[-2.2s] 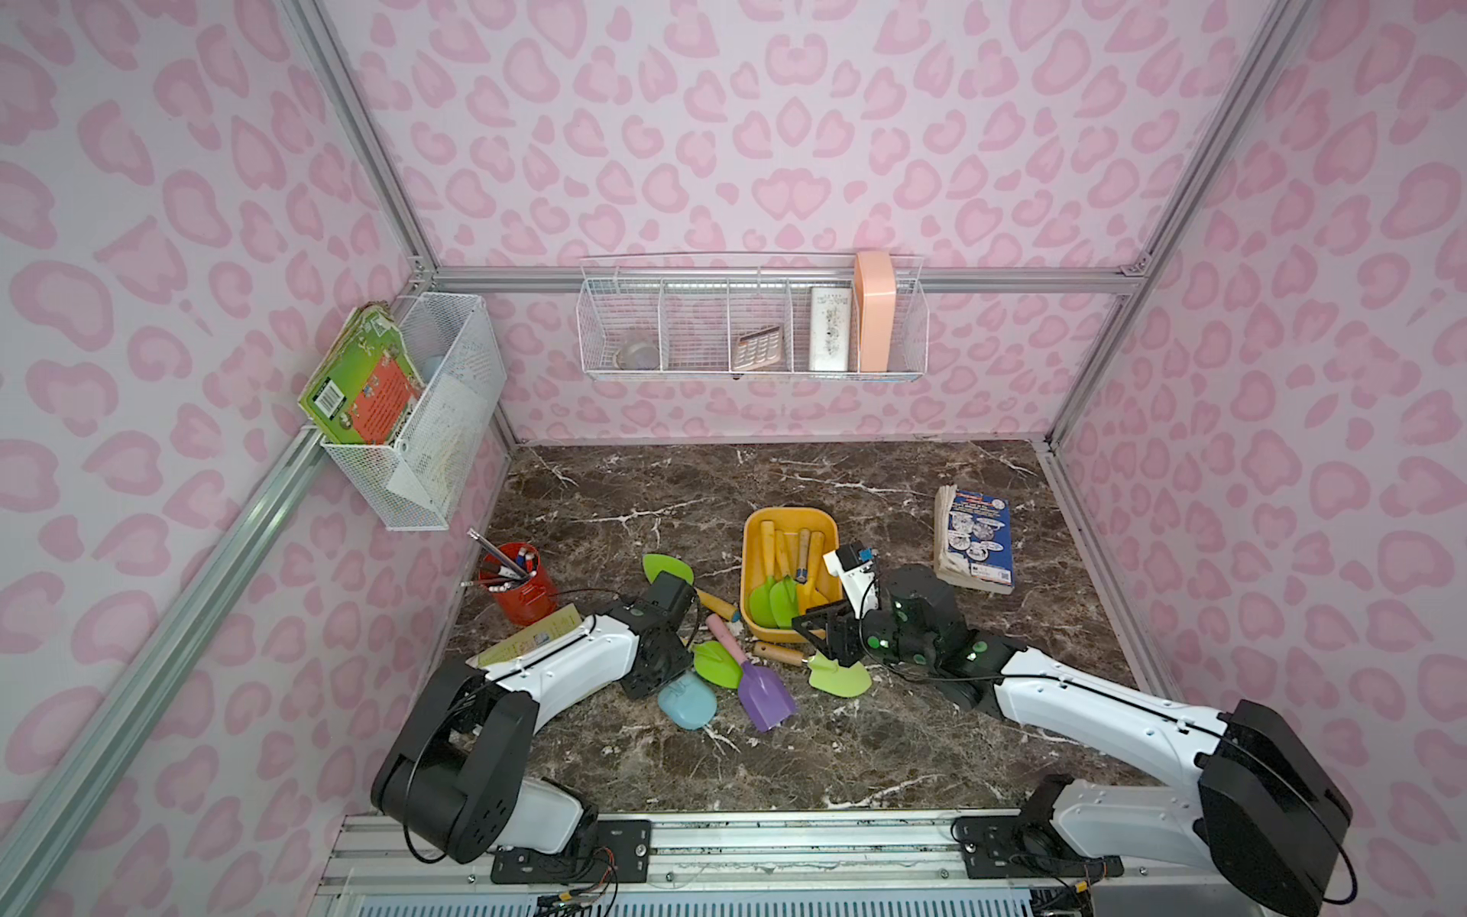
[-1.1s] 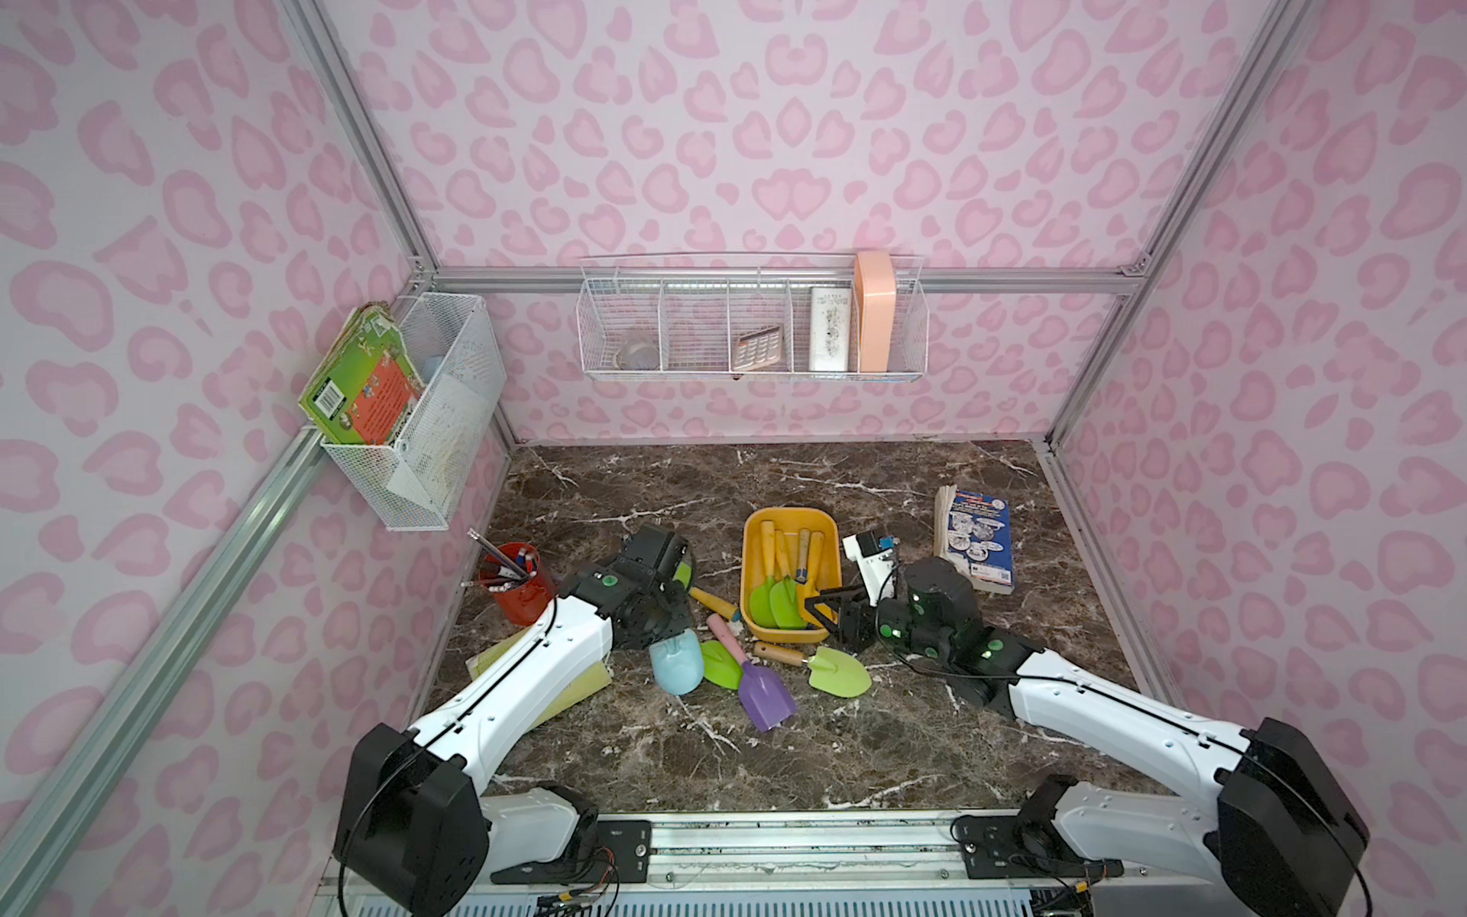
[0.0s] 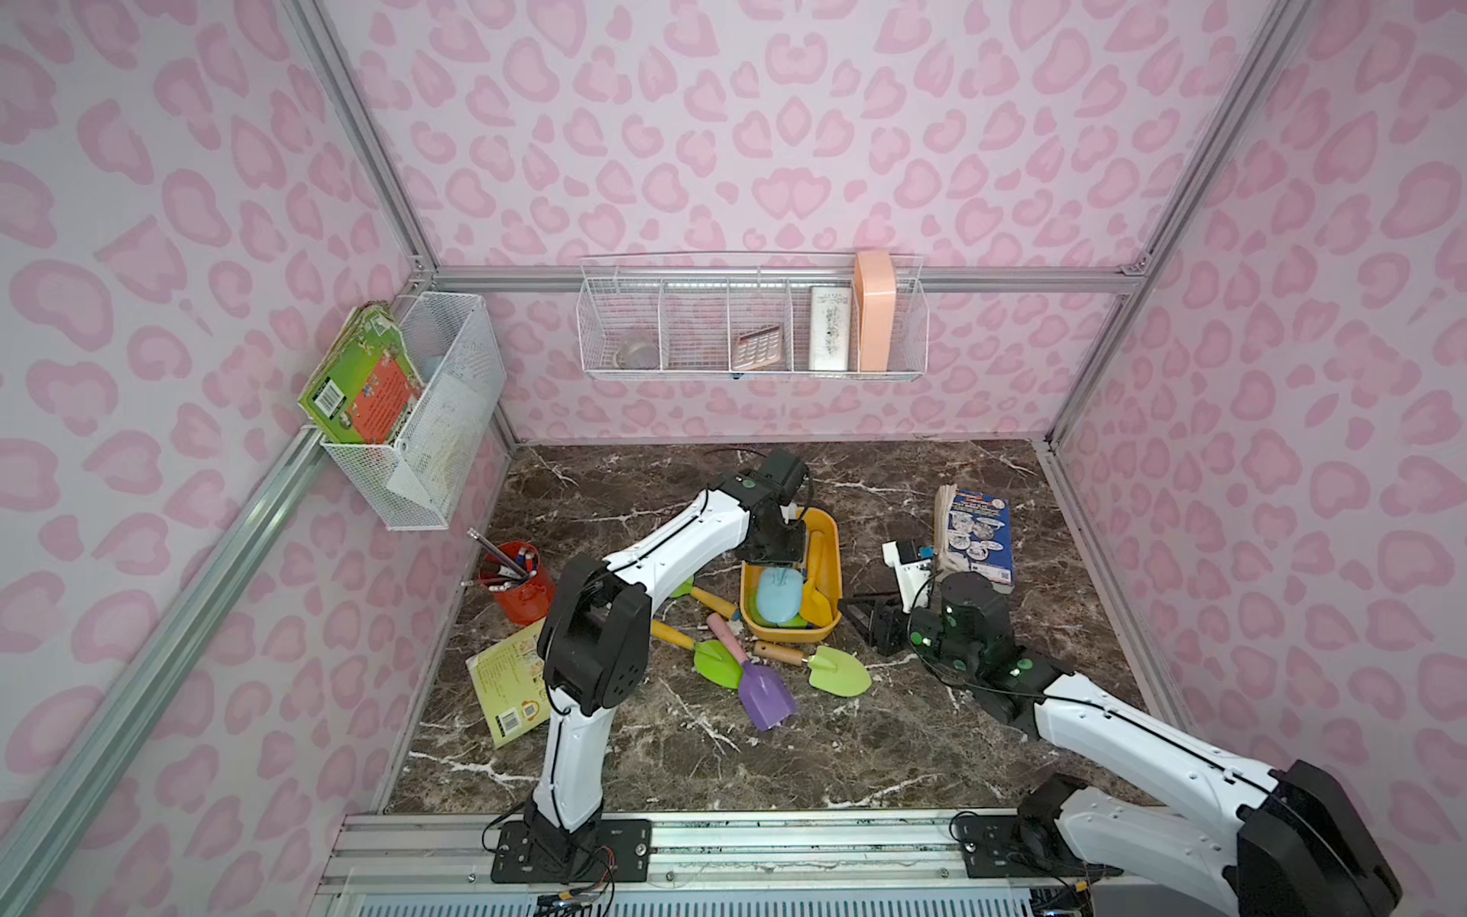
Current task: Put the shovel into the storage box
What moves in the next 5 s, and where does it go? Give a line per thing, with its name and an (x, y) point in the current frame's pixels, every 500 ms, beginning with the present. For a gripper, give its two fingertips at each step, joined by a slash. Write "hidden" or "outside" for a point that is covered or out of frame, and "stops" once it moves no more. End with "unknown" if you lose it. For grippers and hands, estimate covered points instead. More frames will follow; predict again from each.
robot's left gripper: (779, 558)/(790, 559) (765, 577)/(775, 578) (758, 566)/(778, 566) (733, 575)/(754, 575) (689, 619)/(713, 617) (649, 660)/(679, 651) (659, 658)/(690, 642) (671, 647)/(697, 632) (676, 647)/(694, 636) stops
robot's right gripper: (839, 604)/(852, 600) (836, 605)/(849, 602) (838, 604)/(851, 600) (834, 600)/(848, 596) (811, 602)/(826, 597) (776, 606)/(791, 598) (786, 621)/(801, 613) (797, 619)/(812, 613) stops

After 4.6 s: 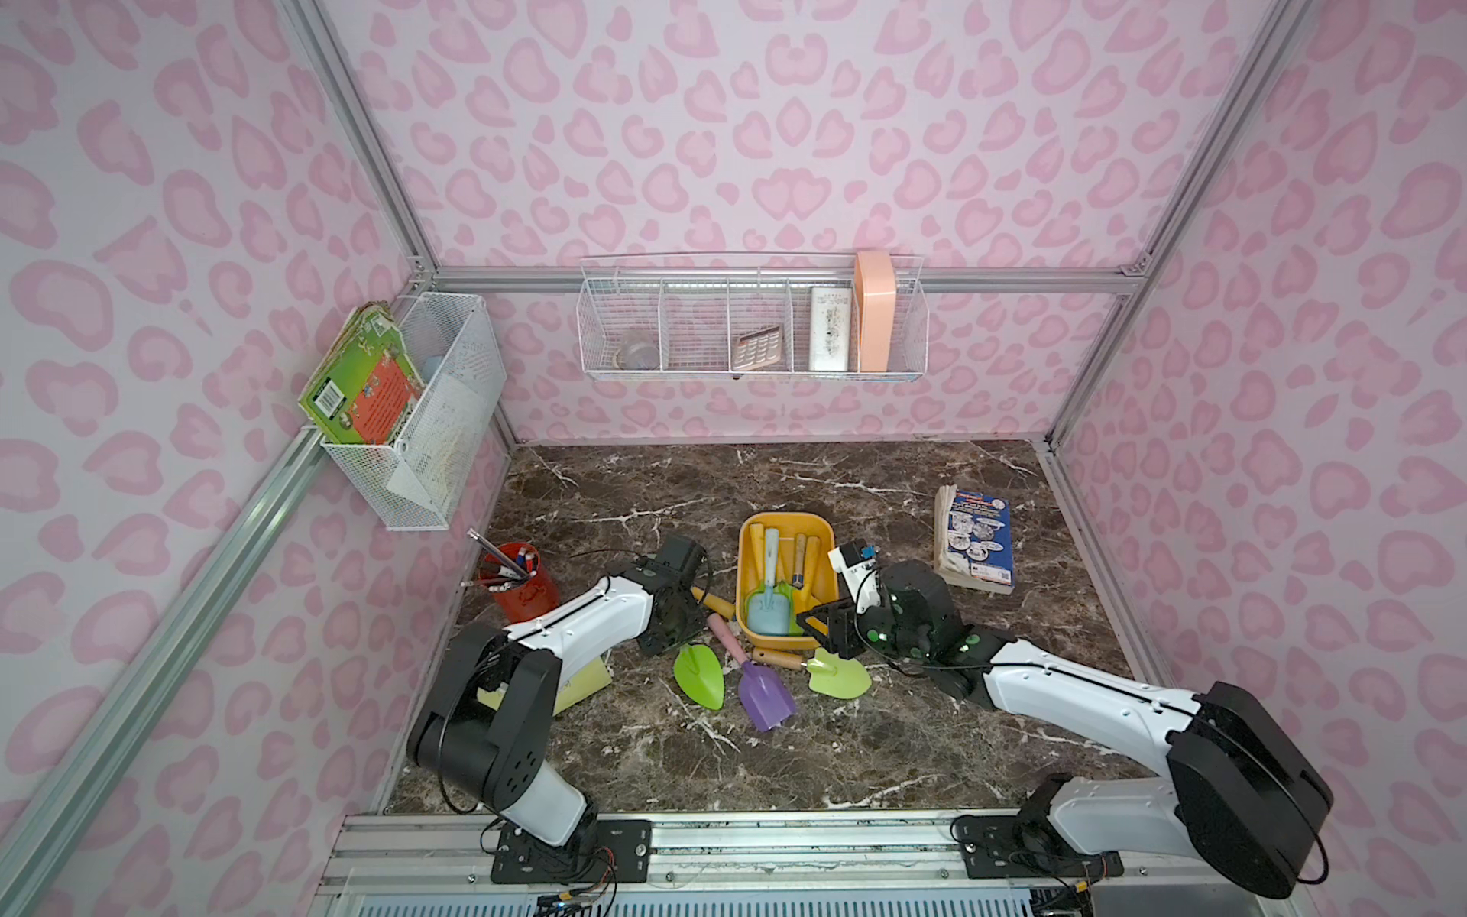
green shovel with yellow handle: (685, 653) (683, 653) (683, 635) (706, 614) (758, 597) (809, 580) stops
robot's left gripper: (672, 641)/(686, 633) (679, 645)/(687, 640) (666, 623)/(677, 619) (707, 593)/(719, 591) (764, 571)/(775, 570) (809, 566)/(820, 565) stops
robot's right gripper: (798, 618)/(812, 613) (798, 618)/(813, 612) (800, 611)/(814, 606) (818, 601)/(832, 597) (845, 601)/(861, 598) (861, 609)/(877, 607) stops

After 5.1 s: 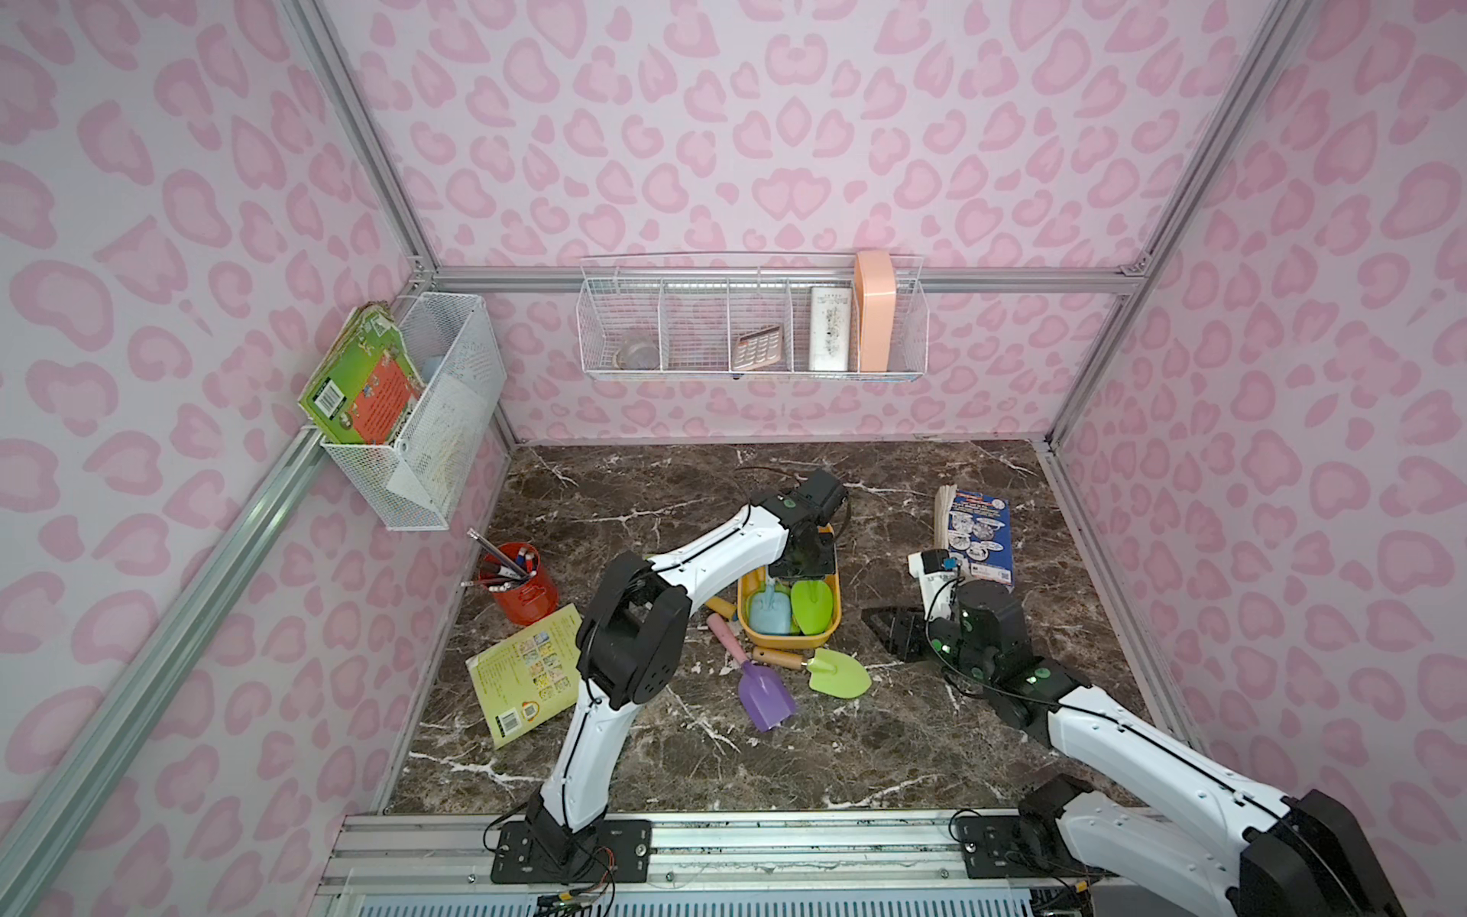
robot's left gripper: (804, 571)/(816, 570) (804, 569)/(818, 568) (782, 568)/(800, 569) (686, 619)/(710, 617) (656, 637)/(679, 632) (640, 643)/(670, 634) (627, 641)/(659, 630) (627, 650)/(658, 638) stops
robot's right gripper: (863, 614)/(878, 613) (862, 614)/(877, 613) (850, 606)/(867, 604) (802, 618)/(820, 611) (775, 629)/(793, 620) (754, 641)/(775, 629) (729, 649)/(750, 637) (710, 647)/(731, 636) (705, 646)/(727, 634) (714, 651)/(736, 639) (712, 663)/(731, 652)

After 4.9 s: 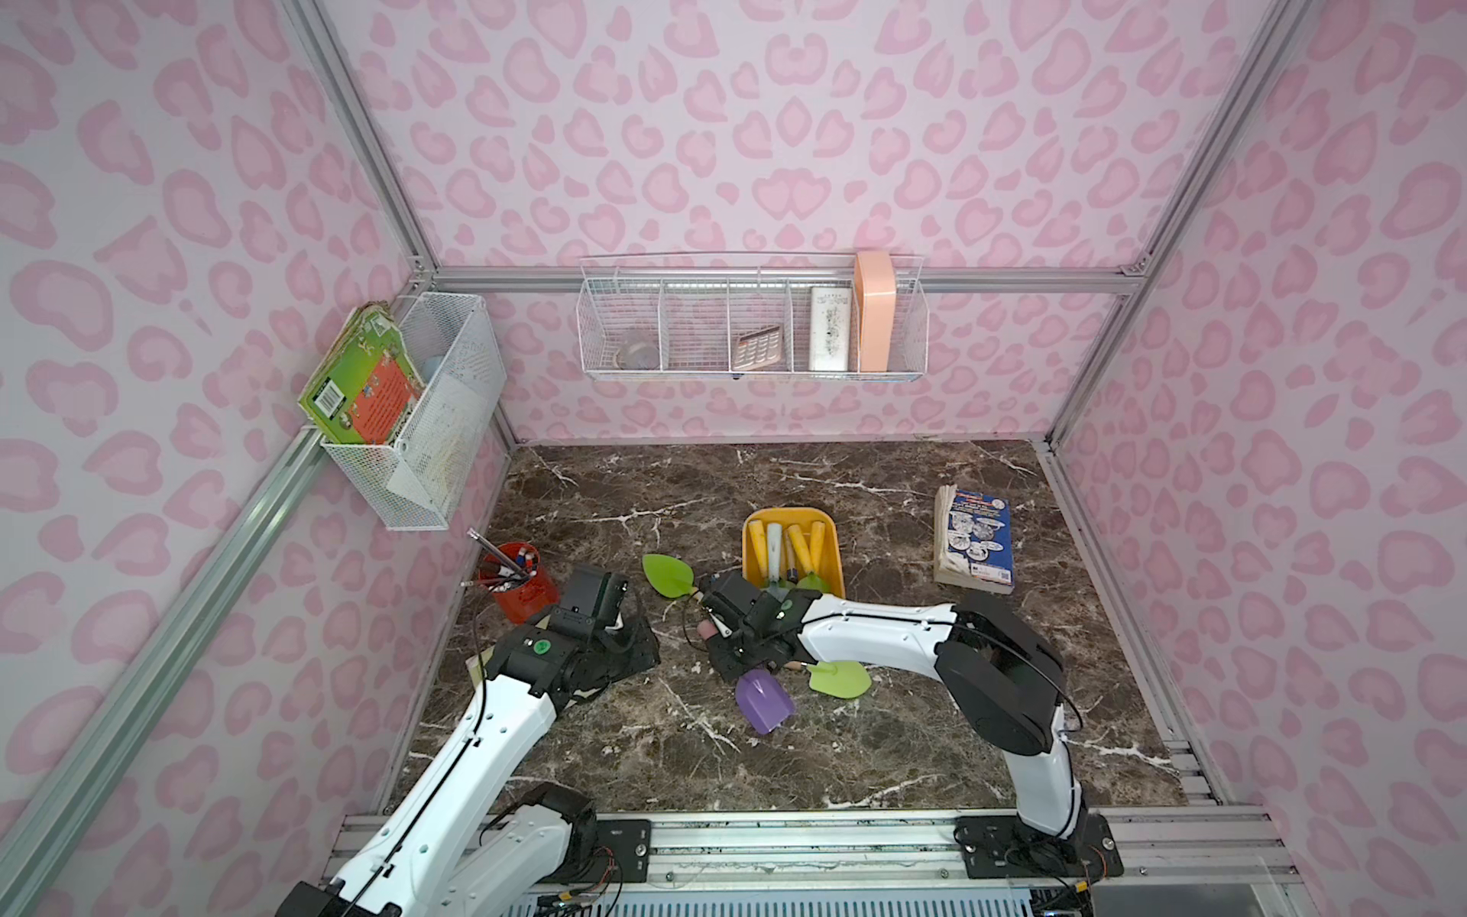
purple shovel with pink handle: (747, 679) (747, 669) (749, 656) (779, 592) (812, 564) (814, 571) stops
robot's left gripper: (627, 656)/(657, 643) (628, 657)/(658, 644) (631, 651)/(662, 638) (640, 658)/(669, 645) (642, 662)/(671, 649) (647, 663)/(674, 650) (648, 663)/(676, 649) (650, 664)/(678, 650) (658, 655)/(687, 640) (687, 653)/(716, 642) (686, 656)/(715, 645)
robot's right gripper: (711, 661)/(731, 650) (716, 665)/(727, 659) (721, 638)/(729, 634) (763, 564)/(772, 563) (796, 540)/(805, 540) (804, 544)/(812, 545) (807, 548)/(825, 549) (808, 550)/(826, 550) (807, 577)/(826, 574) (802, 625)/(823, 615) (789, 663)/(809, 650)

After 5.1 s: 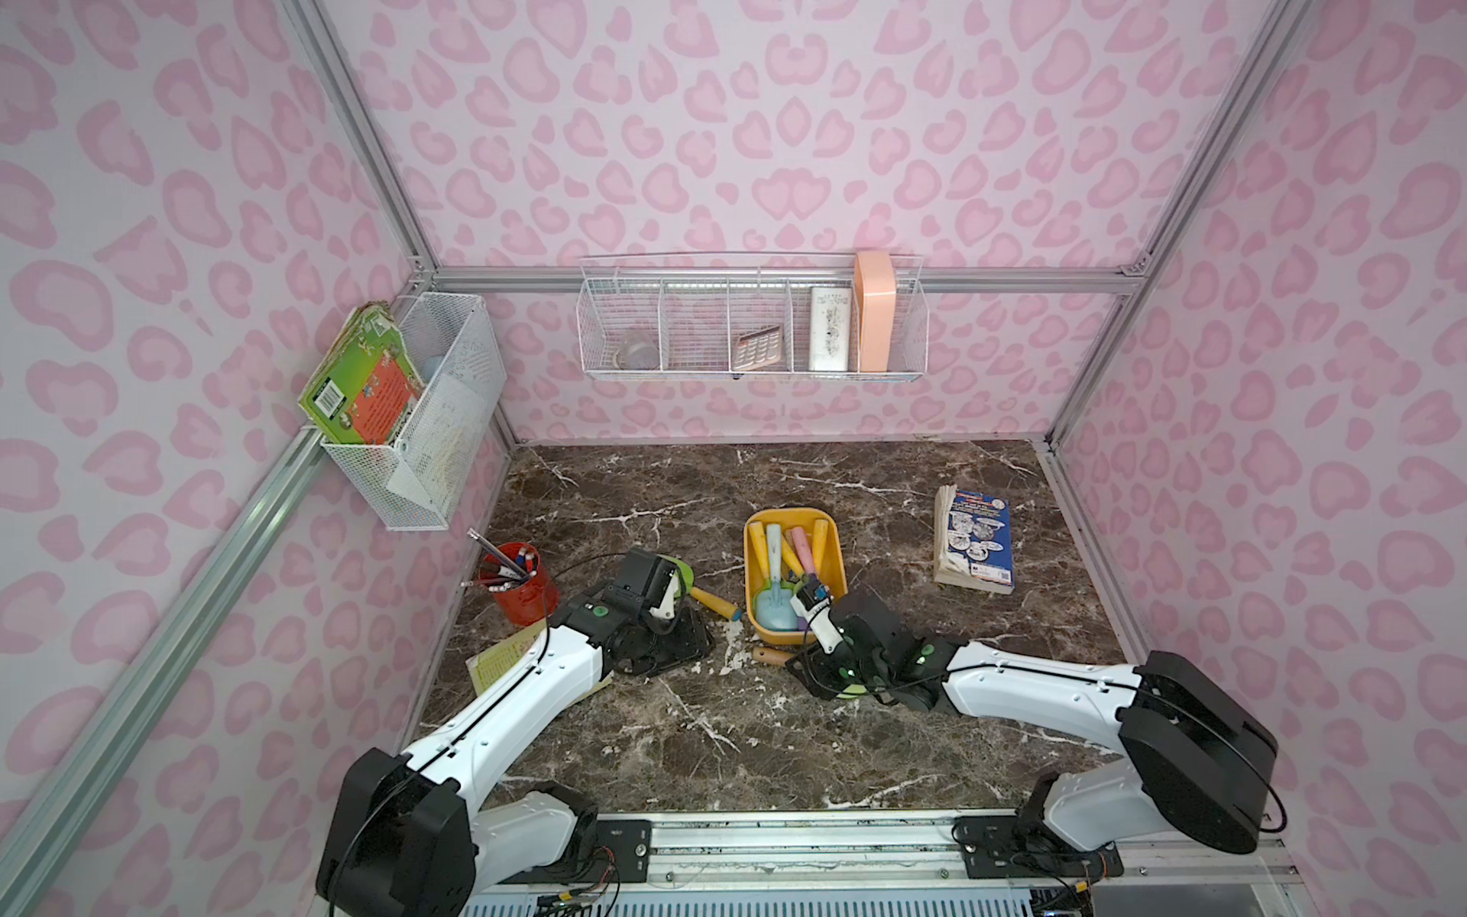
pale green shovel with wooden handle: (818, 669) (818, 669) (813, 677) (806, 684) (795, 695) (787, 681) (777, 635) (795, 575) (811, 575) stops
robot's right gripper: (788, 665)/(808, 652) (788, 671)/(808, 657) (782, 676)/(800, 661) (776, 679)/(790, 666) (770, 679)/(775, 674) (759, 675)/(766, 667) (757, 616)/(765, 611) (785, 556)/(793, 555) (806, 553)/(815, 553) stops

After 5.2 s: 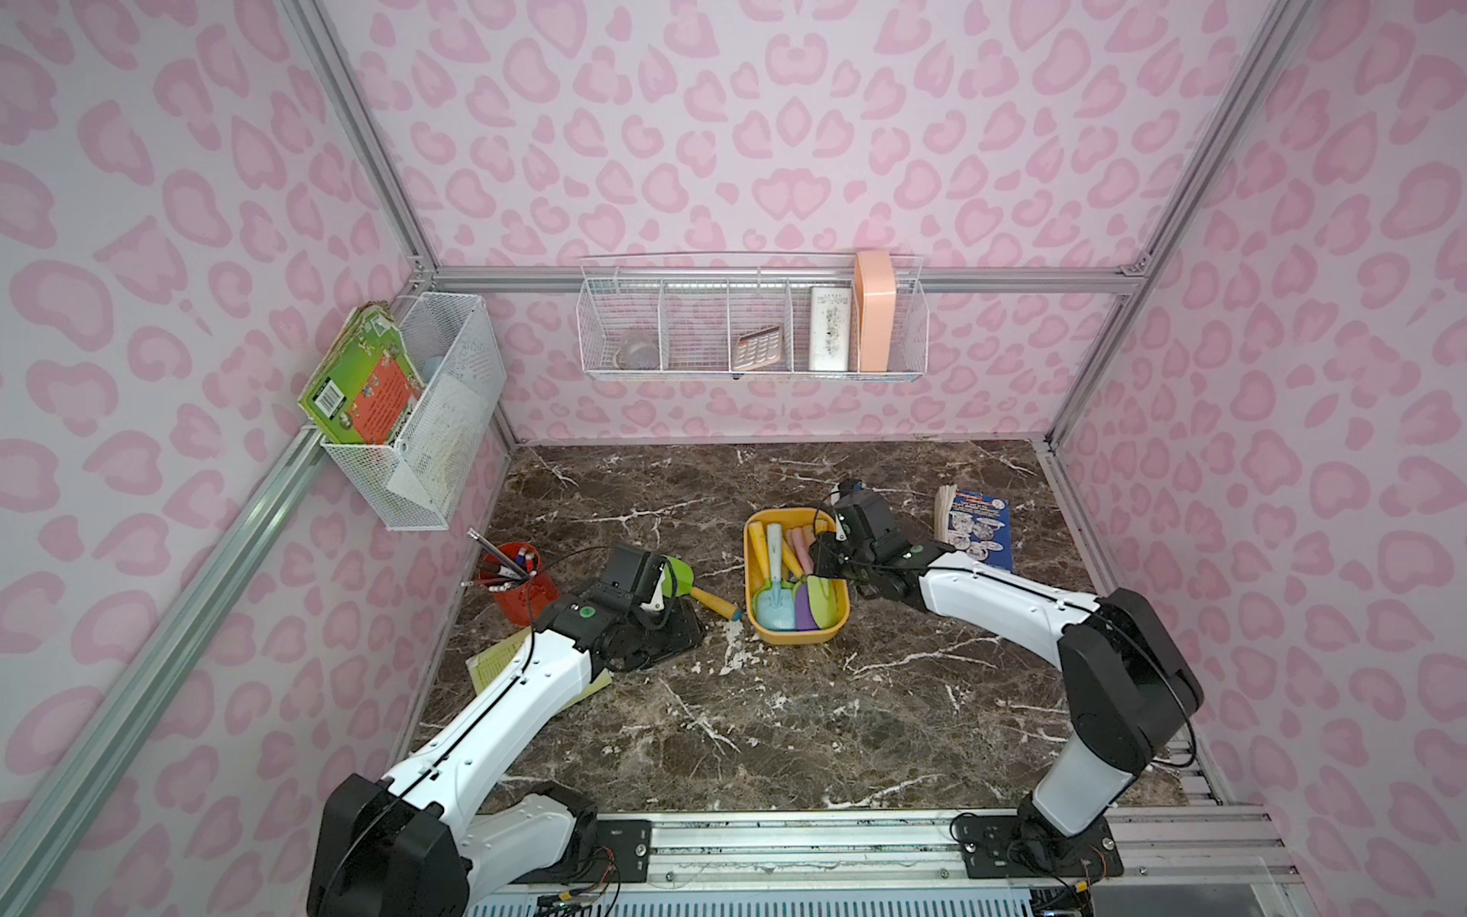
robot's left gripper: (677, 644)/(706, 632) (680, 633)/(709, 621) (690, 611)/(718, 600) (695, 607)/(718, 596) (701, 607)/(719, 598) (699, 614)/(710, 609) (693, 625)/(706, 620) (680, 634)/(706, 627) (678, 640)/(708, 633) (690, 650)/(702, 647) (681, 635)/(697, 634)
robot's right gripper: (809, 550)/(823, 551) (814, 572)/(829, 572) (837, 603)/(853, 603) (843, 611)/(858, 612) (839, 614)/(854, 615) (837, 612)/(852, 613) (835, 613)/(851, 614) (835, 614)/(850, 614) (833, 613)/(848, 613) (834, 615)/(849, 615) (818, 599)/(840, 599)

